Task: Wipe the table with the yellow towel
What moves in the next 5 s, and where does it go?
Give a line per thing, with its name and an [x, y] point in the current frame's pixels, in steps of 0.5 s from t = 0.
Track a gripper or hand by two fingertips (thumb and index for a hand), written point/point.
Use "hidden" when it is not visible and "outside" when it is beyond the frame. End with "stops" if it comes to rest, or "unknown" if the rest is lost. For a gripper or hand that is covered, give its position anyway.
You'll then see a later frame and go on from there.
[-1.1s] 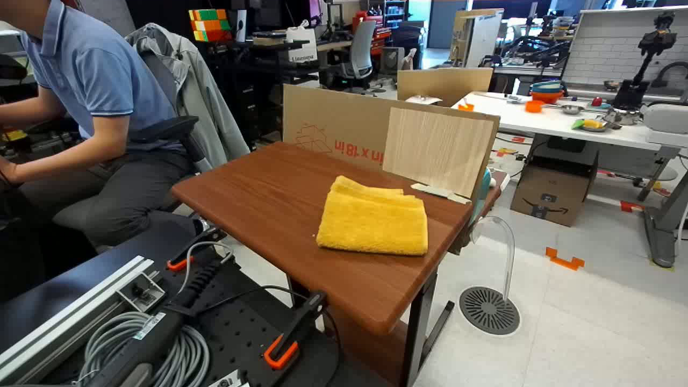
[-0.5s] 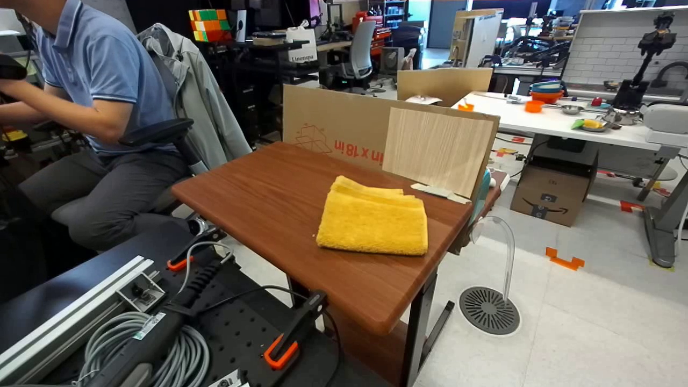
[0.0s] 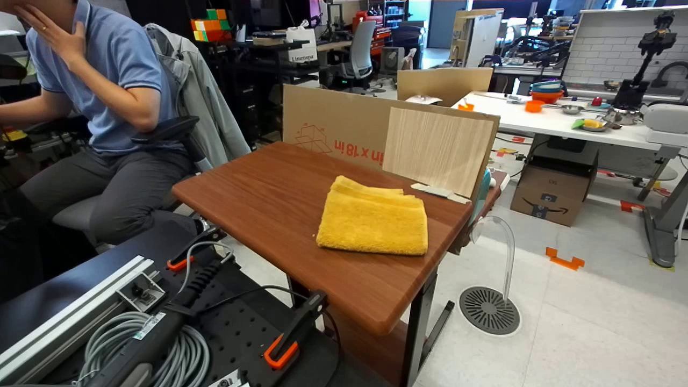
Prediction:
yellow towel: [372, 219] [372, 219] [372, 219] [372, 219] [372, 219] [377, 218] [389, 215] [378, 213] [342, 212] [305, 210] [292, 208]
seated person's hand: [81, 23]/[28, 5] [83, 25]/[38, 13] [83, 28]/[43, 18] [81, 30]/[45, 22] [84, 35]/[50, 24] [86, 38]/[52, 26] [86, 38]/[51, 25] [86, 39]/[51, 25] [85, 39]/[51, 25] [85, 39]/[52, 26] [57, 43]/[36, 39]
gripper: [244, 21]/[202, 17] [367, 97]/[319, 89] [415, 173]/[379, 151] [394, 207]/[363, 183] [396, 203]/[365, 181] [361, 211]/[345, 184] [379, 223]/[364, 194] [372, 226]/[352, 199] [336, 224]/[309, 206] [293, 226]/[262, 216] [289, 221]/[259, 217]

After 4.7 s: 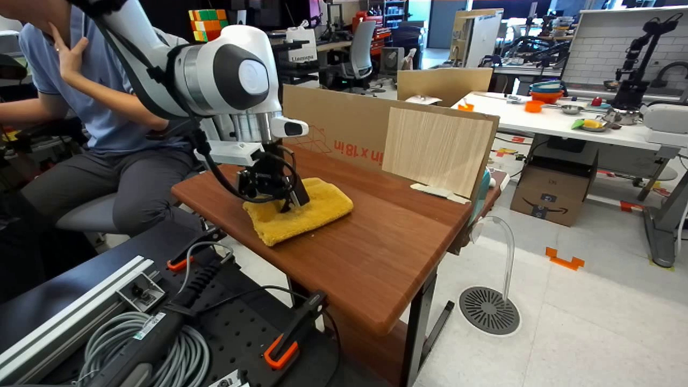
yellow towel: [298, 210] [286, 207] [252, 199] [258, 183] [275, 171] [308, 168] [340, 181] [371, 195] [370, 212] [361, 223] [361, 224]
seated person's hand: [85, 39]/[52, 26] [36, 46]/[25, 48] outside outside outside outside outside outside outside outside outside
gripper: [290, 224]/[260, 217] [281, 218]/[251, 215] [248, 212]/[219, 209] [240, 192]/[216, 186] [270, 166]/[250, 156] [306, 176]/[290, 163] [342, 193]/[330, 176] [370, 209]/[361, 189] [360, 214]/[351, 194] [348, 205]/[337, 184] [351, 201]/[340, 179]

